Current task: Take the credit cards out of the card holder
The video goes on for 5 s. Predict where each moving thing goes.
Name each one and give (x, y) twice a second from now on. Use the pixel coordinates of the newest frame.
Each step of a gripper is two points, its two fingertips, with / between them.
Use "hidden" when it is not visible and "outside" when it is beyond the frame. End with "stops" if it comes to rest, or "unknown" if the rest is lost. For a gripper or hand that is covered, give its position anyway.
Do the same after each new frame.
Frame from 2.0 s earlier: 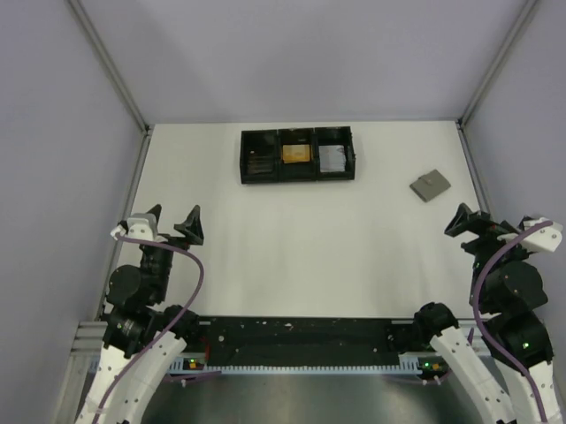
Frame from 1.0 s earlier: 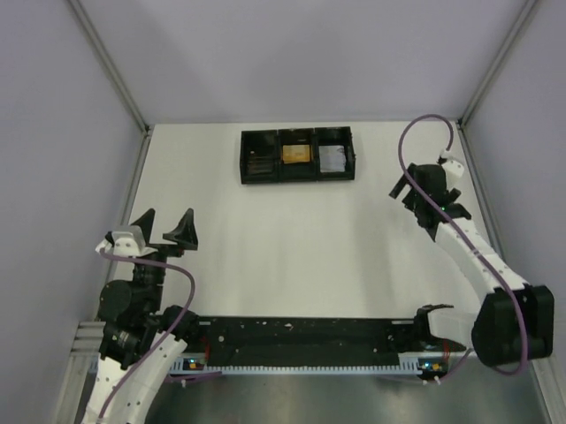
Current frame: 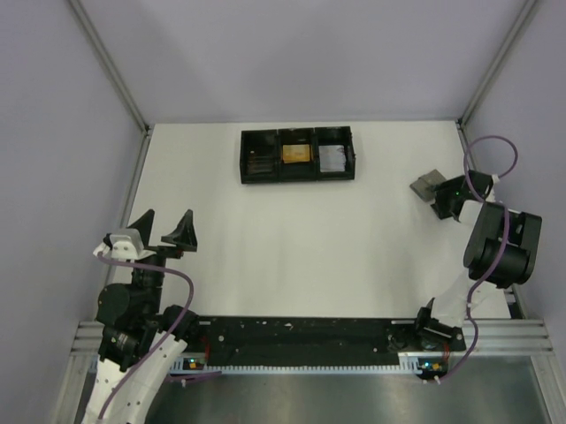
grey card holder: (430, 185) (429, 184) (390, 197) (342, 220) (300, 258) (301, 262) stops
robot's left gripper: (153, 210)/(189, 210) (153, 210)/(189, 210) (153, 210)/(189, 211) (168, 206)/(203, 209) (230, 216)/(255, 219) (259, 246)/(284, 248) (265, 261)/(291, 264) (275, 257)/(301, 260) (276, 257)/(300, 262) (285, 260)/(298, 263) (292, 257)/(292, 257)
robot's right gripper: (428, 190)/(432, 204) (429, 195)/(430, 198) (414, 202)/(414, 202) (341, 228)/(341, 228) (312, 264)/(312, 264) (316, 255)/(323, 257) (306, 260)/(313, 261) (308, 263)/(308, 263) stops

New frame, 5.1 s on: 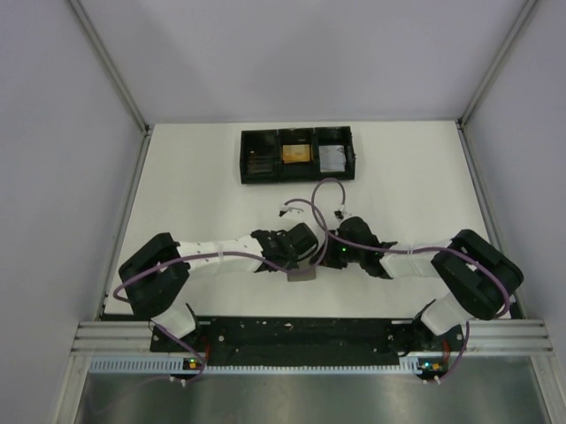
grey card holder: (302, 263) (303, 261) (303, 261) (303, 261) (303, 262) (304, 262) (309, 261) (313, 260) (306, 261) stops
robot's left gripper: (286, 258)/(286, 258) (269, 266)/(269, 266) (265, 265)/(286, 264) (277, 259)/(293, 257) (280, 260)/(280, 260) stops
robot's right gripper: (313, 261)/(313, 261) (312, 255)/(325, 255) (304, 254)/(329, 250) (310, 253)/(335, 248) (301, 255)/(327, 248) (290, 259)/(318, 249) (303, 250)/(332, 241) (336, 253)/(365, 247) (304, 241)/(332, 230) (290, 249)/(317, 235) (290, 257)/(316, 243)

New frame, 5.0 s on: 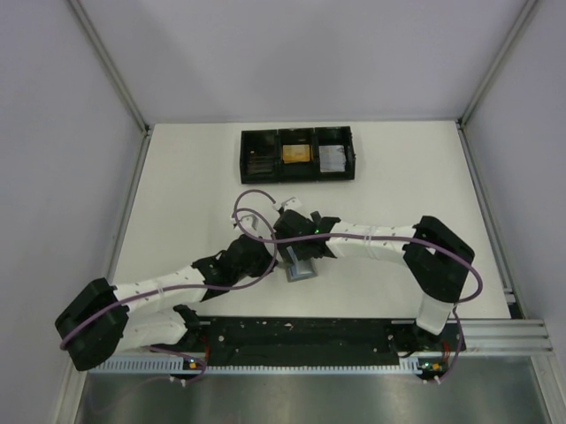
robot's left gripper: (276, 261)/(276, 261) (274, 261)/(274, 261) (269, 261)/(269, 261) (266, 260)/(266, 260) (257, 261)/(267, 258) (277, 242)/(289, 241) (298, 265)/(300, 265) (297, 267)/(298, 267) stops
robot's right gripper: (290, 257)/(316, 243) (291, 256)/(317, 243) (300, 251)/(326, 238) (314, 253)/(341, 241) (318, 255)/(334, 249) (317, 255)/(331, 250) (321, 257)/(332, 253) (316, 252)/(327, 249) (293, 236)/(300, 236) (290, 248)/(292, 248) (312, 270)/(312, 270)

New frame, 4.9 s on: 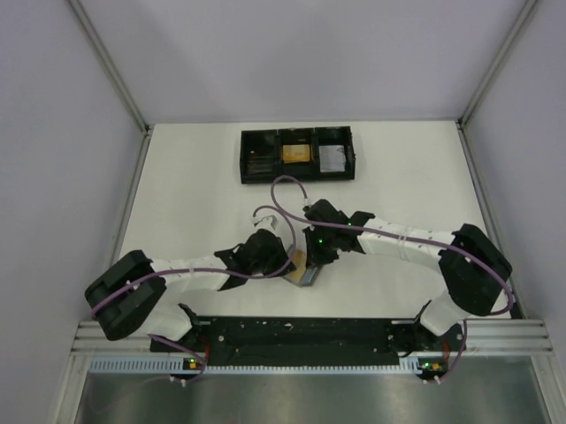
grey card holder: (302, 267) (304, 271) (295, 259) (294, 250) stops
gold credit card: (296, 265) (296, 264) (286, 256) (284, 252) (284, 253) (285, 252) stops
robot's left gripper: (293, 267)/(295, 267) (287, 260)/(289, 260) (278, 261)/(281, 260) (277, 254)/(279, 254) (281, 244)/(284, 244) (272, 250)/(273, 249) stops
robot's right gripper: (308, 266)/(308, 266) (325, 281)/(325, 281) (313, 257)/(313, 257) (317, 241)/(317, 241) (299, 220)/(302, 219) (289, 239)/(291, 239) (292, 243)/(295, 243) stops

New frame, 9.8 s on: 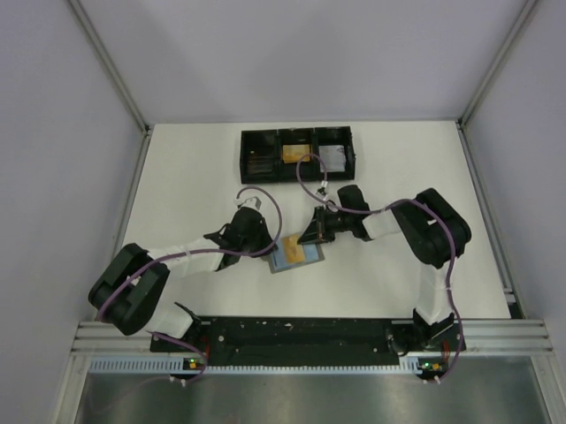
gold credit card: (294, 249) (300, 243) (304, 238) (303, 243) (303, 248) (300, 239) (292, 220) (286, 190) (296, 153) (301, 150) (300, 156)
robot's left gripper: (276, 247)/(276, 247) (275, 250)/(275, 250) (271, 236)/(290, 238) (285, 229)/(296, 236) (293, 234)/(297, 239) (293, 240)/(295, 242) (294, 234)/(294, 234) (277, 197)/(277, 197) (292, 145)/(292, 145) (296, 150)/(296, 150) (298, 155)/(303, 152)
robot's right gripper: (299, 242)/(299, 242) (308, 234)/(308, 234) (308, 227)/(308, 227) (304, 233)/(304, 233) (304, 239)/(304, 239) (304, 239)/(304, 239) (305, 237)/(307, 234) (334, 214)/(357, 209) (353, 212)/(380, 213) stops

